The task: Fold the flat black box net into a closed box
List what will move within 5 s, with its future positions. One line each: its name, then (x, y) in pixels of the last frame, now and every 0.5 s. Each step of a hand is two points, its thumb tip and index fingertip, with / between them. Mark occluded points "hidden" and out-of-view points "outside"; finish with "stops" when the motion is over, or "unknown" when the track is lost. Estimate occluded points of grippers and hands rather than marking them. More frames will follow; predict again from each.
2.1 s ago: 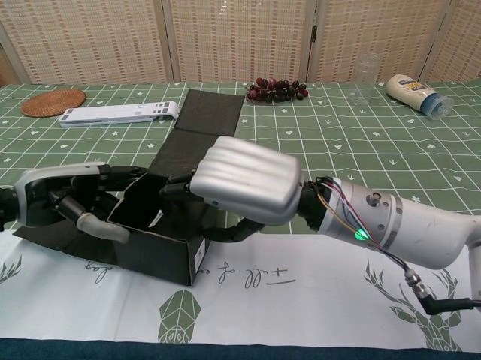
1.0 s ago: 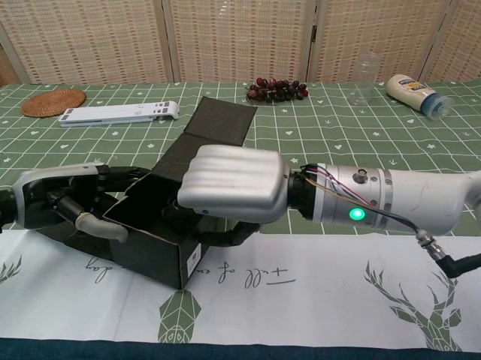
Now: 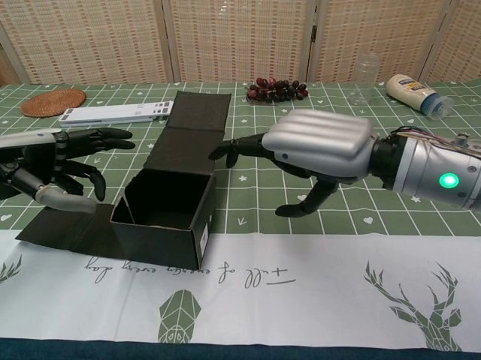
black cardboard box: (159, 200) (159, 198) (152, 195) (149, 200) (159, 173) (154, 166) (153, 168) (152, 169) (147, 168) (149, 156) (181, 116)
left robot hand: (95, 206)/(135, 146) (76, 196)/(118, 134) (64, 196)/(111, 134) (56, 196)/(106, 134) (56, 200)/(107, 137) (49, 196)/(100, 135) (51, 195)/(103, 134) (44, 192)/(97, 132) (28, 184)/(83, 126) (13, 169)/(66, 111) outside
right robot hand: (276, 212)/(209, 157) (286, 242)/(232, 158) (222, 238)/(193, 158) (222, 234)/(201, 157) (220, 233)/(209, 158) (215, 198)/(201, 127) (219, 215)/(216, 145) (203, 222)/(210, 153) (176, 219)/(191, 151) (179, 201)/(193, 144) (208, 158)/(227, 112)

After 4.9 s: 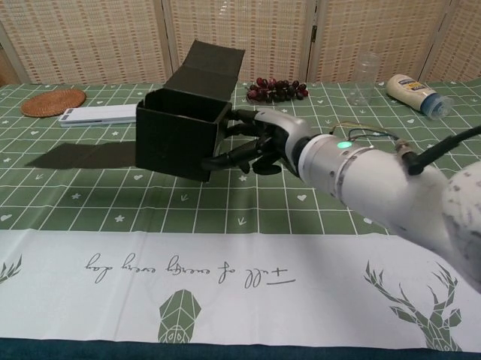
black cardboard box: (177, 122) (197, 90) (182, 112) (171, 125) (155, 139) (162, 147) (172, 158) (185, 178) (188, 183) (193, 186) (197, 187)
left robot hand: outside outside (53, 139)/(43, 52) (64, 119)/(53, 39) (62, 112)/(58, 28) (82, 132)/(88, 50) (106, 158)/(119, 83) (137, 198)/(152, 151) (144, 217)/(164, 173) (149, 235)/(172, 194) (153, 245)/(174, 209)
right robot hand: (201, 164)/(219, 115) (234, 133)/(257, 97) (221, 157)/(246, 115) (208, 175)/(232, 126) (195, 193)/(218, 138) (198, 202)/(216, 144) (203, 212)/(216, 151) (215, 226)/(220, 165) (222, 234)/(223, 168) (229, 240)/(227, 169) (235, 245)/(232, 170)

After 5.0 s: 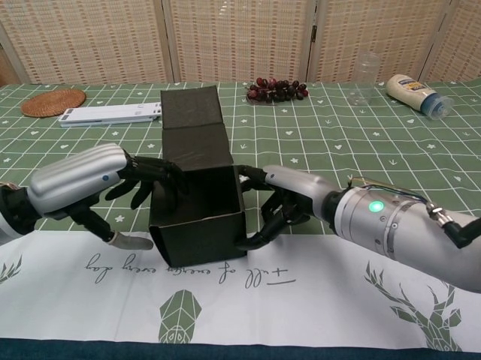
black cardboard box: (197, 187) (205, 185) (169, 179) (140, 185) (145, 180) (173, 175) (188, 174) (187, 174) (187, 174) (187, 174) (190, 169)
left robot hand: (153, 245)/(174, 209) (159, 256)/(183, 216) (166, 252)/(180, 213) (163, 250)/(175, 216) (148, 236)/(167, 203) (139, 221)/(168, 183) (129, 197)/(159, 133) (107, 200)/(127, 128) (110, 233)/(118, 167) (155, 233)/(159, 173) (166, 225)/(162, 170)
right robot hand: (235, 245)/(232, 170) (243, 243)/(238, 168) (250, 211)/(234, 165) (253, 198)/(235, 161) (252, 184)/(232, 146) (255, 200)/(233, 161) (269, 201)/(244, 161) (292, 141)/(266, 100) (310, 96)/(286, 55) (325, 102)/(299, 62) (332, 107)/(307, 68)

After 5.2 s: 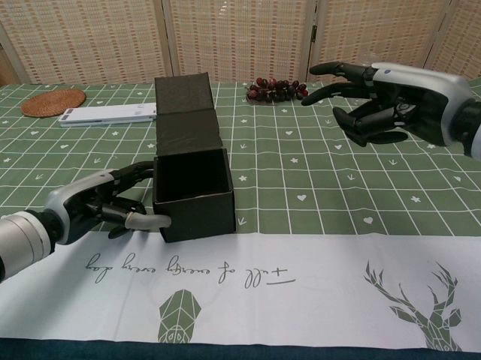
black cardboard box: (192, 166) (195, 166) (182, 127) (205, 138) (228, 151) (233, 172) (218, 188) (204, 189) (197, 193) (196, 193) (193, 184)
left robot hand: (170, 221)/(164, 169) (174, 217)/(168, 176) (153, 189)/(152, 138) (164, 206)/(167, 144) (184, 227)/(187, 159) (195, 237)/(195, 178) (185, 222)/(182, 178) (162, 209)/(155, 168) (134, 205)/(123, 151) (71, 174)/(60, 119) (32, 137)/(17, 84)
right robot hand: (334, 110)/(310, 70) (337, 115)/(315, 78) (333, 126)/(316, 92) (283, 128)/(268, 91) (236, 126)/(216, 97) (196, 126)/(187, 94) (188, 143)/(188, 87) (202, 172)/(183, 112) (205, 191)/(178, 127) (213, 196)/(184, 141) (212, 193)/(186, 155)

